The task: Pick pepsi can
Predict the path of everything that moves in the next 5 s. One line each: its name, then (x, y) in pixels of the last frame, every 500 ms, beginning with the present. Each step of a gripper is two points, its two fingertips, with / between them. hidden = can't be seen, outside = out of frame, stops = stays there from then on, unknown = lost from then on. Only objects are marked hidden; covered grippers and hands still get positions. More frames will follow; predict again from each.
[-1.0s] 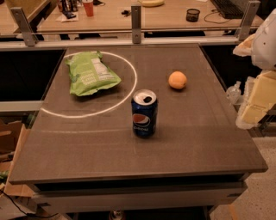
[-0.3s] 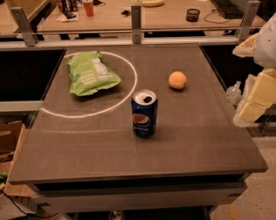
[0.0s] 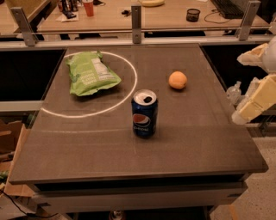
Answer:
robot gripper: (235, 119)/(238, 59) (232, 114)/(240, 58) (227, 115)/(236, 59) (224, 110)/(230, 53) (214, 117)/(223, 56) (190, 135)/(208, 71) (169, 146)/(194, 84) (155, 149)/(181, 91) (145, 147)/(170, 94) (138, 143)/(162, 92) (132, 135)/(154, 92)

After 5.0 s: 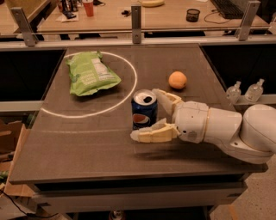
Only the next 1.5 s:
blue pepsi can: (144, 113) (145, 114) (149, 108) (152, 101)
robot gripper: (132, 135)/(154, 92) (132, 122)/(147, 99) (137, 114)/(151, 93) (140, 107)/(154, 87)

